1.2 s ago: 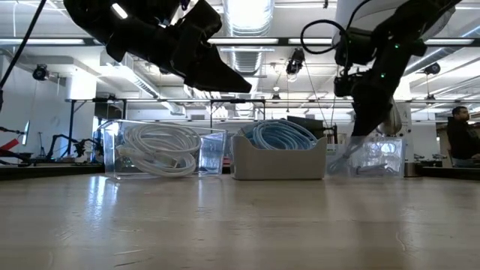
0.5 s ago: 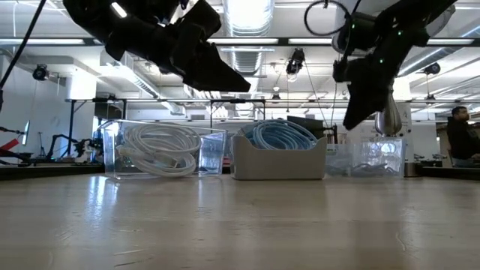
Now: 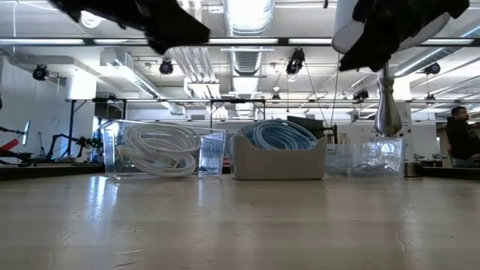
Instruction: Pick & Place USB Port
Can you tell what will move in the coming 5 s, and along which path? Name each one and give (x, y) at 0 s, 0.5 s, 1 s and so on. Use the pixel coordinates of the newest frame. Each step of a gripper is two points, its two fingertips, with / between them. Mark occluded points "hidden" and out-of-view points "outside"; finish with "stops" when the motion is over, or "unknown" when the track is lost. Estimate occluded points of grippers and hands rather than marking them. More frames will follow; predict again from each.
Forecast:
robot's left gripper: (211, 40)/(212, 35) (155, 53)/(156, 48) (130, 58)/(130, 53) (122, 67)/(122, 64) (124, 80)/(124, 77) (124, 82)/(124, 79) (126, 89)/(126, 87) stops
robot's right gripper: (341, 67)/(340, 72) (343, 60)/(341, 64) (362, 68)/(359, 72) (379, 55)/(375, 58) (378, 70)/(375, 73) (374, 76)/(371, 79) (371, 79)/(369, 81) (370, 82)/(368, 85) stops

